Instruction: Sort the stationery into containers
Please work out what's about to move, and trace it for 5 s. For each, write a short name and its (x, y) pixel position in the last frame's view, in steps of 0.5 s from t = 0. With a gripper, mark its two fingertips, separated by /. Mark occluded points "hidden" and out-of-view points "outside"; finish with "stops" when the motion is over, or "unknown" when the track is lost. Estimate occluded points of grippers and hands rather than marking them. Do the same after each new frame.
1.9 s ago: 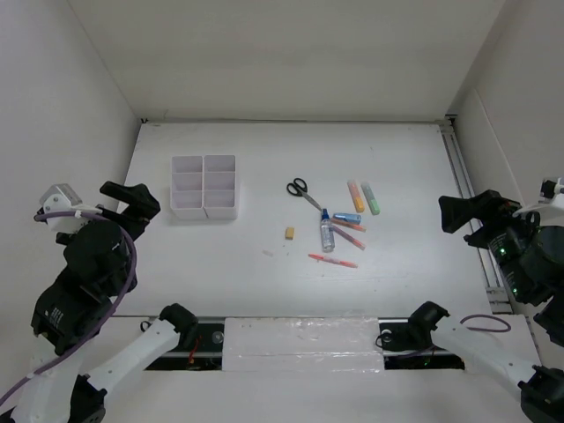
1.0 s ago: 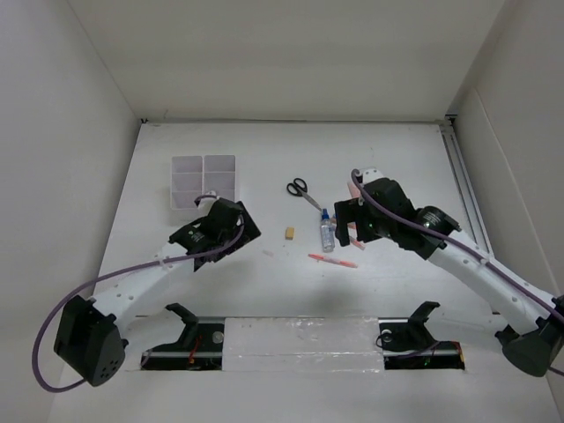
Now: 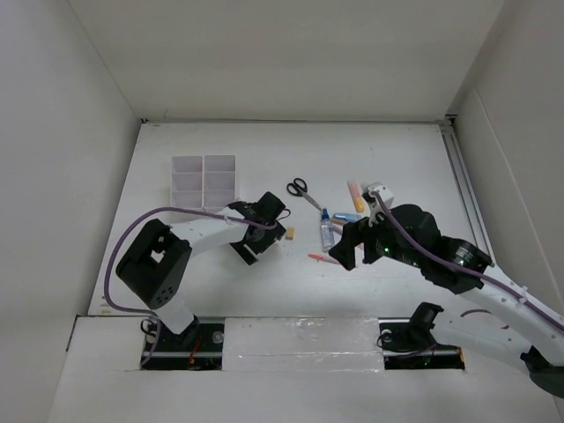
clear pen cap: (268, 253) hidden hidden hidden hidden hidden hidden hidden hidden hidden (205, 211)
robot's left gripper: (257, 259)/(278, 240) (261, 264)/(277, 251) (264, 264)/(277, 251) (261, 264)/(275, 248) (260, 264)/(273, 248) (262, 259)/(268, 252) (266, 256)/(267, 255) (266, 242)/(268, 241) (189, 198)/(191, 197) (199, 211)/(200, 210) (200, 209)/(201, 207)
robot's right gripper: (330, 251)/(355, 237) (335, 256)/(354, 238) (336, 265)/(352, 244) (334, 268)/(350, 246) (334, 268)/(349, 246) (334, 269)/(349, 247) (334, 268)/(349, 247) (324, 262)/(344, 244) (307, 259)/(331, 241) (317, 263)/(332, 238) (327, 265)/(339, 244)

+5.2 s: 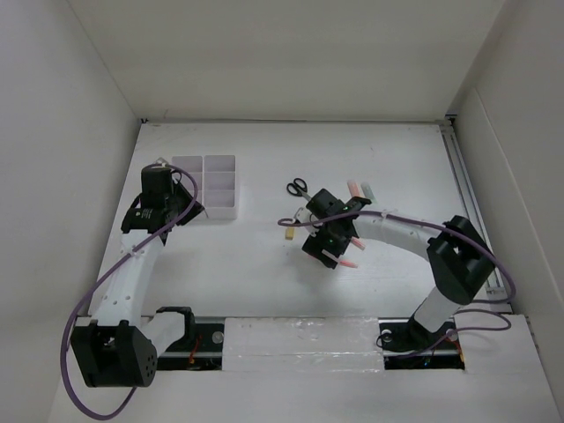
orange-red highlighter pen: (335, 259) (333, 262) (331, 266) (317, 257) (285, 240) (272, 250) (257, 244) (254, 242) (256, 236) (255, 237) (252, 239)
clear pen cap: (205, 211) (205, 211) (205, 211) (208, 207) (217, 194) (237, 181) (247, 194) stops
robot's left gripper: (200, 208)/(201, 207) (200, 208)/(201, 207) (200, 208)/(201, 207) (201, 207)/(203, 206) (211, 187)/(212, 186) (238, 179)/(239, 179) (246, 189)/(246, 189) stops
robot's right gripper: (328, 266)/(340, 246) (330, 270)/(337, 255) (330, 268)/(332, 264) (317, 267)/(318, 266) (285, 236)/(285, 235) (271, 256)/(271, 256) (253, 248)/(253, 247) (253, 243)/(253, 243) (256, 235)/(257, 235) (254, 241)/(254, 241) (250, 239)/(250, 239)

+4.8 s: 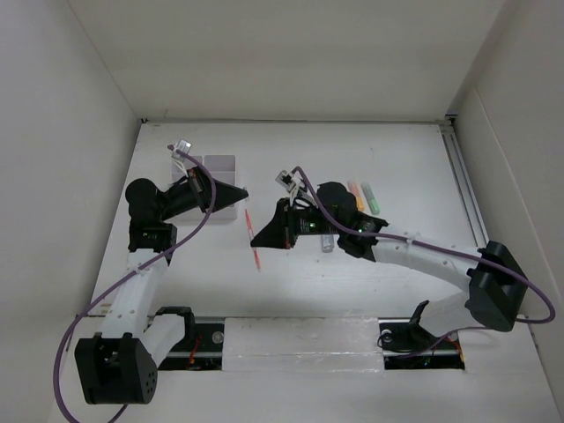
orange-red highlighter pen: (253, 241) (251, 237) (255, 232) (254, 234) (256, 239) (250, 232) (252, 228) stops
robot's right gripper: (252, 243)/(252, 242) (250, 239)/(251, 238) (254, 232)/(254, 231) (253, 235)/(253, 235) (255, 240)/(255, 240) (250, 234)/(250, 233) (253, 228)/(253, 227) (252, 230)/(252, 230) (251, 230)/(251, 230) (250, 228)/(250, 228) (250, 225)/(250, 225)

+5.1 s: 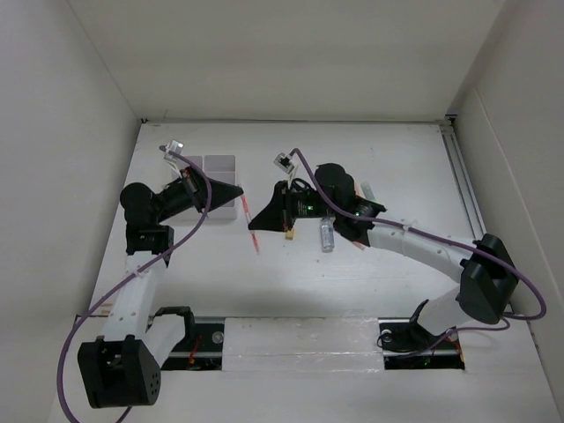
orange-red highlighter pen: (250, 225) (253, 225) (253, 223) (251, 221) (247, 221) (246, 220) (245, 219) (244, 219) (242, 220) (239, 221) (237, 215)
robot's left gripper: (241, 188)/(241, 188) (244, 190)/(244, 190) (245, 193)/(245, 193) (243, 189)/(243, 190) (241, 188)/(241, 188) (240, 188)/(240, 188) (239, 187)/(239, 187) (238, 188)/(239, 188) (238, 189)/(239, 189) (238, 189)/(238, 189) (242, 198)/(246, 199)
robot's right gripper: (250, 225)/(250, 224) (252, 226)/(252, 225) (255, 223)/(256, 222) (252, 219)/(252, 219) (247, 218)/(248, 217) (245, 217)/(246, 216) (245, 215)/(245, 215) (243, 216)/(243, 216) (242, 217)/(242, 217) (238, 218)/(238, 218) (236, 202)/(236, 202)

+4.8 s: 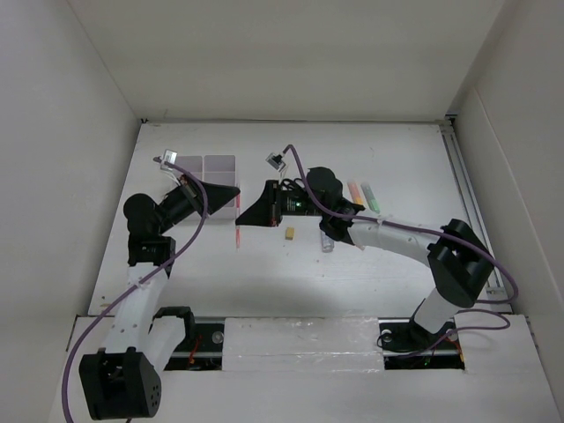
orange-red highlighter pen: (237, 221) (236, 204) (230, 165) (227, 141) (227, 138) (229, 147) (221, 164) (211, 168) stops
clear pen cap: (238, 191) (236, 172) (231, 138) (226, 122) (225, 119) (226, 130) (219, 154) (206, 161) stops
robot's left gripper: (238, 189)/(239, 189) (236, 183)/(243, 187) (175, 180)/(195, 156) (174, 198)/(200, 179) (177, 197)/(202, 180) (180, 195)/(206, 179) (183, 196)/(209, 181) (182, 197)/(207, 181) (189, 197)/(215, 183) (242, 212)/(267, 210) (293, 208)/(321, 221)
robot's right gripper: (237, 217)/(237, 217) (236, 197)/(236, 197) (230, 176)/(230, 176) (227, 141)/(227, 141) (226, 142)/(226, 142) (228, 150)/(229, 150) (224, 163)/(229, 158) (231, 169)/(246, 155) (301, 175)/(328, 173) (369, 204)/(395, 217) (413, 193)/(436, 210)

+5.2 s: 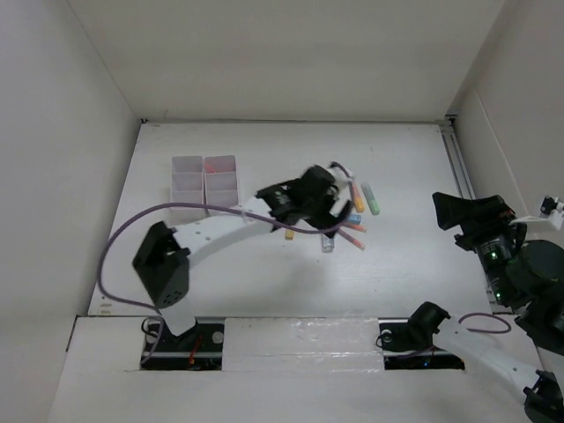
robot's left gripper: (314, 208)/(340, 229) (346, 229)/(359, 258) (353, 224)/(361, 250) (353, 233)/(359, 258) (351, 237)/(357, 261) (350, 236)/(357, 260) (360, 218)/(373, 243) (354, 205)/(386, 213) (333, 239)/(364, 235) (329, 245)/(359, 240) (332, 244)/(351, 240)
robot's right gripper: (437, 192)/(458, 208) (432, 206)/(454, 213) (423, 209)/(445, 214) (434, 212)/(454, 216) (435, 219)/(453, 219) (435, 220)/(453, 219) (431, 222)/(448, 219) (432, 222)/(449, 220) (442, 228)/(458, 224) (446, 231)/(460, 226) (454, 234)/(467, 229)

